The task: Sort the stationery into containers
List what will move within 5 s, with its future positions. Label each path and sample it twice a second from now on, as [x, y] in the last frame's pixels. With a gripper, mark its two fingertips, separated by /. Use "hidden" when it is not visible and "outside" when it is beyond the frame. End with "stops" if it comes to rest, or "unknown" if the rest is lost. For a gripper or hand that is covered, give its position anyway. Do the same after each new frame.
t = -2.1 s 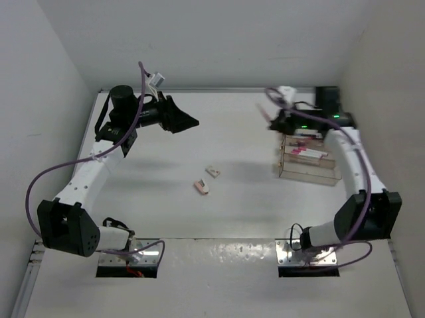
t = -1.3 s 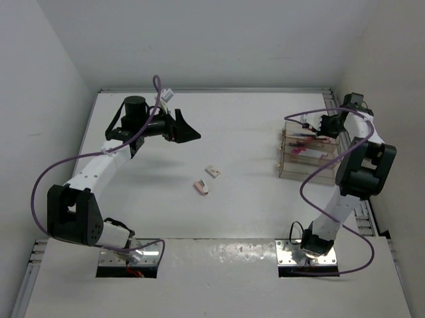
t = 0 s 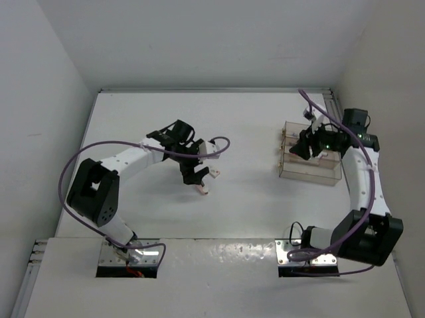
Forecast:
pink mini stapler: [201, 187] [201, 187] [202, 188] [205, 188] [213, 186] [221, 182] hidden hidden hidden hidden [299, 155]
robot's left gripper: [198, 164]/[201, 183] [200, 175]/[196, 192] [198, 182]/[195, 192] [199, 185]/[197, 189] [210, 180]/[209, 183] [217, 184]/[217, 185] [217, 185]/[218, 185] [218, 184]/[218, 185] [216, 182]/[217, 183] [193, 147]/[198, 155] [188, 148]/[196, 160]
robot's right gripper: [290, 149]/[297, 142] [284, 165]/[291, 160] [284, 166]/[290, 161] [281, 167]/[287, 161] [276, 171]/[281, 159] [245, 182]/[243, 171] [228, 187]/[223, 175] [224, 189]/[218, 176] [221, 180]/[220, 176] [268, 144]/[269, 139] [298, 156]/[299, 152]

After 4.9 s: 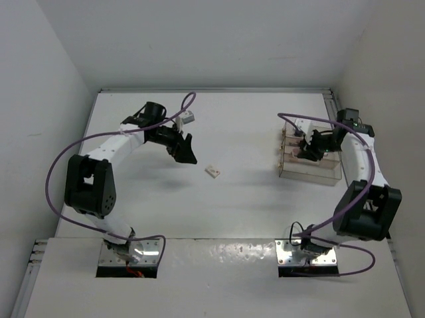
pink mini stapler: [299, 154] [299, 160] [297, 165] [296, 168] [296, 168] [296, 168] [296, 168] hidden hidden hidden [296, 168]
small white staple box: [212, 172] [212, 172] [212, 172] [212, 172] [213, 172] [214, 172] [221, 172] [229, 173] [230, 175] hidden hidden
robot's left gripper: [190, 150]/[197, 161] [186, 136]/[196, 150] [187, 133]/[197, 147] [195, 139]/[197, 154] [209, 157]/[204, 172] [216, 167]/[212, 176] [219, 174]/[218, 179] [234, 168]/[235, 171] [236, 175]/[236, 176] [237, 175]/[236, 176] [223, 160]/[224, 164]
robot's right gripper: [297, 155]/[298, 151] [298, 161]/[299, 157] [295, 167]/[295, 163] [294, 169]/[295, 158] [291, 167]/[294, 155] [288, 176]/[292, 163] [287, 174]/[292, 161] [256, 178]/[256, 165] [243, 178]/[241, 163] [236, 175]/[235, 172] [299, 157]/[300, 154]

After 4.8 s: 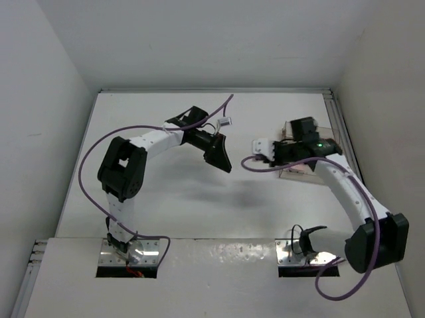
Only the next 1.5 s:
robot's left gripper: [232, 168]/[231, 170] [222, 158]/[225, 166] [216, 155]/[221, 163] [180, 132]/[191, 137]
robot's right gripper: [263, 160]/[263, 157] [328, 162]/[329, 160] [323, 166]/[323, 164] [304, 159]/[312, 144]

